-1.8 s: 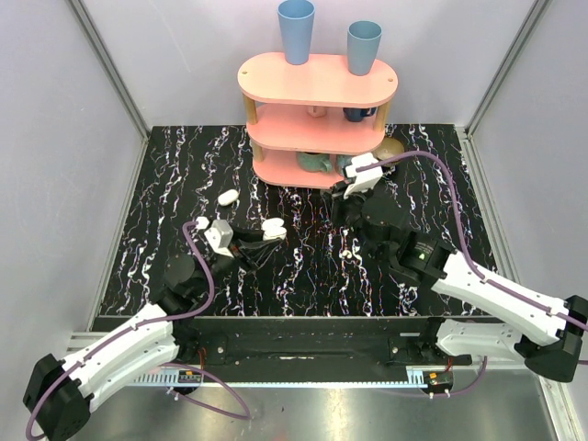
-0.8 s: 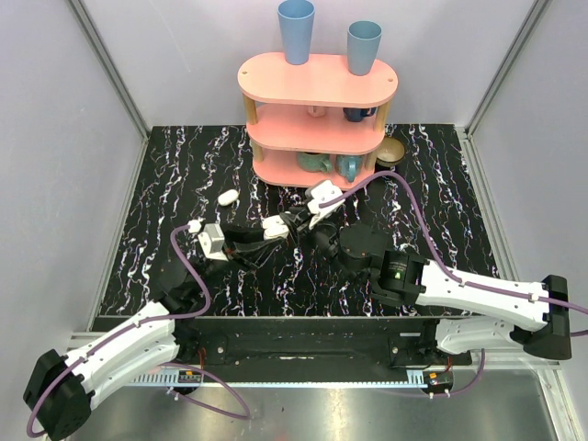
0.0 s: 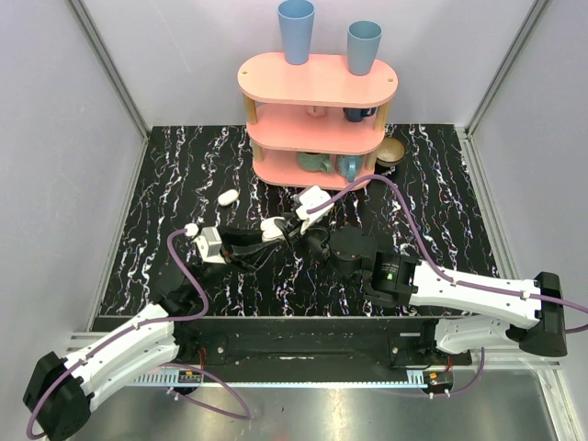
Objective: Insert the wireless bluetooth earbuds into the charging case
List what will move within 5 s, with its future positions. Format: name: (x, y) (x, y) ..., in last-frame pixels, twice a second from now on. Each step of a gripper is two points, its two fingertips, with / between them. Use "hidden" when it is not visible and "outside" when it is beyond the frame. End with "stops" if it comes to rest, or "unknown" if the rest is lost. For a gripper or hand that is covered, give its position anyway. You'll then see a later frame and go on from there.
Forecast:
white hinged charging case: (273, 229) (273, 230) (273, 231) (273, 230) (273, 229) (270, 229) (266, 228) (257, 225) (245, 221) (232, 221) (214, 210)
left gripper: (274, 232)/(281, 241) (274, 232)/(281, 242) (274, 233)/(282, 243) (274, 233)/(282, 242) (273, 232)/(281, 241) (272, 231)/(279, 240) (268, 230)/(276, 239) (259, 228)/(267, 236) (246, 224)/(255, 232) (233, 223)/(244, 230) (215, 214)/(227, 218)
right gripper: (275, 221)/(277, 225) (274, 223)/(276, 227) (275, 224)/(277, 228) (275, 224)/(277, 228) (274, 226)/(276, 230) (274, 227)/(277, 232) (280, 221)/(284, 230) (299, 202)/(308, 216) (310, 196)/(322, 209) (300, 199)/(302, 212) (283, 196)/(283, 209)

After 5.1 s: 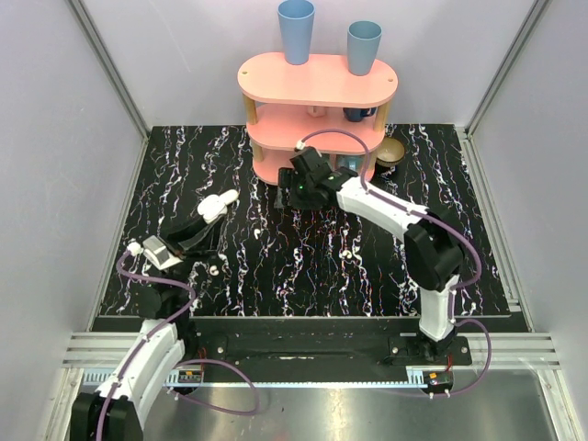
white hinged charging case: (211, 208) (194, 217) stops
left gripper: (212, 211)/(224, 216) (195, 220)/(208, 225) stops
right gripper: (277, 197)/(277, 209) (255, 213)/(264, 220) (248, 221)/(264, 224) (248, 225)/(264, 227) (249, 229)/(263, 230) (251, 232)/(262, 232) stops

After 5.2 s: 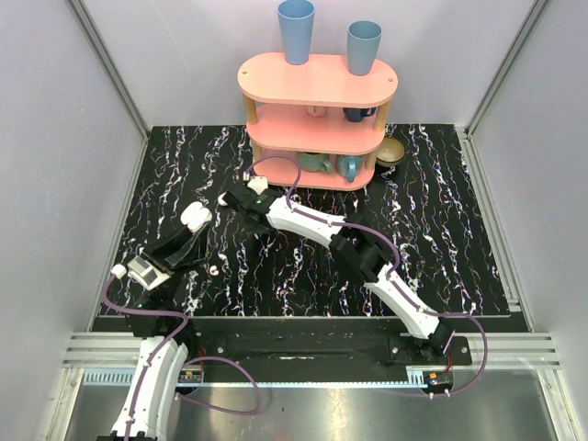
white hinged charging case: (196, 216) (195, 215) (197, 215) (211, 215) (234, 221) (243, 221) (244, 221) (242, 221) stops
left gripper: (197, 219)/(210, 223) (196, 218)/(208, 223) (197, 218)/(210, 222) (212, 219)/(223, 224) (235, 224)/(245, 231) (244, 224)/(254, 231) (244, 224)/(254, 231) (242, 224)/(252, 232) stops
right gripper: (254, 232)/(260, 232) (269, 227)/(274, 228) (285, 211)/(288, 213) (295, 177)/(297, 179) (278, 189)/(281, 192) (262, 201)/(264, 205) (244, 209)/(246, 212) (238, 210)/(240, 214) (234, 214)/(236, 218) stops

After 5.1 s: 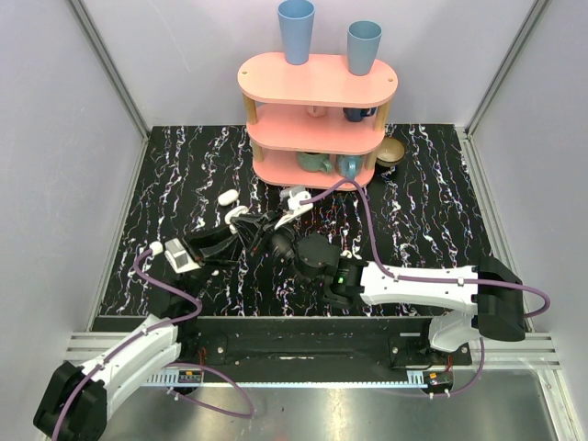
white hinged charging case: (238, 219) (238, 219) (238, 219) (238, 219) (237, 219) (241, 223) (246, 227) (259, 231) (266, 232) stops
left gripper: (239, 222)/(249, 229) (239, 222)/(249, 229) (239, 222)/(249, 229) (239, 222)/(249, 229) (238, 223)/(249, 229) (241, 226)/(252, 233) (247, 230)/(257, 238) (260, 234)/(268, 242) (266, 235)/(274, 243) stops
right gripper: (231, 218)/(232, 221) (231, 219)/(233, 223) (242, 218)/(228, 227) (247, 213)/(221, 232) (255, 204)/(229, 220) (269, 190)/(248, 199) (280, 183)/(264, 193) (277, 189)/(264, 195) (272, 210)/(261, 199) (267, 219)/(262, 203) (266, 224)/(262, 207)

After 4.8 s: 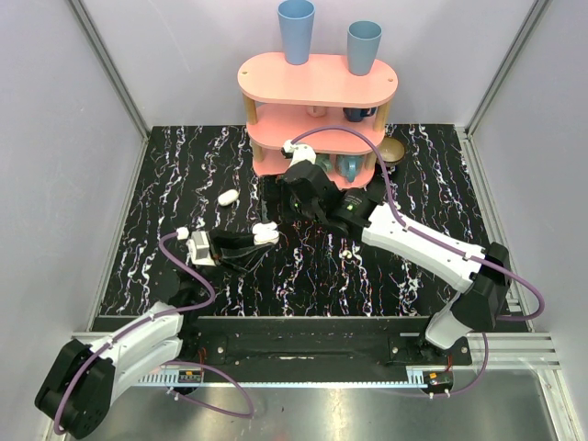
white hinged charging case: (266, 232) (264, 232) (260, 227) (274, 207) (300, 210) (309, 205) (310, 210) (311, 212) (312, 215) stops
left gripper: (266, 235)/(274, 243) (265, 233)/(272, 241) (260, 227)/(268, 234) (273, 207)/(282, 215) (299, 208)/(306, 216) (307, 202)/(315, 210) (307, 206)/(315, 213) (309, 209)/(317, 216) (310, 211)/(318, 218) stops
right gripper: (266, 223)/(262, 206) (268, 225)/(264, 208) (280, 224)/(276, 208) (321, 224)/(319, 204) (337, 229)/(334, 207) (349, 229)/(345, 206) stops

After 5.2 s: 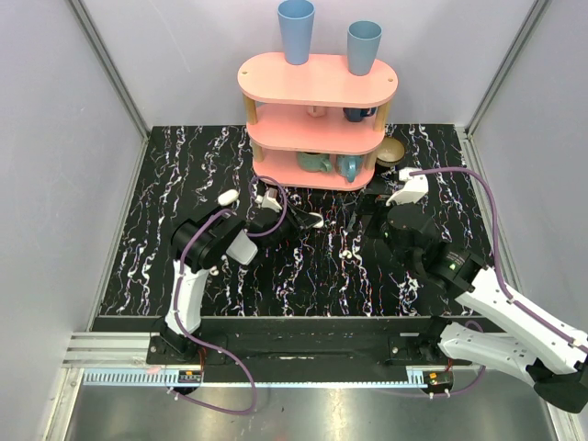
left gripper: (311, 213)/(321, 220) (308, 209)/(322, 220) (304, 205)/(320, 220) (300, 202)/(315, 219) (280, 202)/(296, 216) (250, 203)/(267, 211) (230, 200)/(244, 207) (231, 187)/(231, 207) stops
right gripper: (349, 231)/(345, 207) (350, 231)/(345, 207) (351, 231)/(347, 207) (351, 231)/(348, 207) (348, 232)/(347, 209) (342, 233)/(345, 210) (336, 234)/(341, 211) (328, 233)/(333, 210) (324, 232)/(329, 209) (322, 231)/(326, 208) (319, 231)/(324, 208)

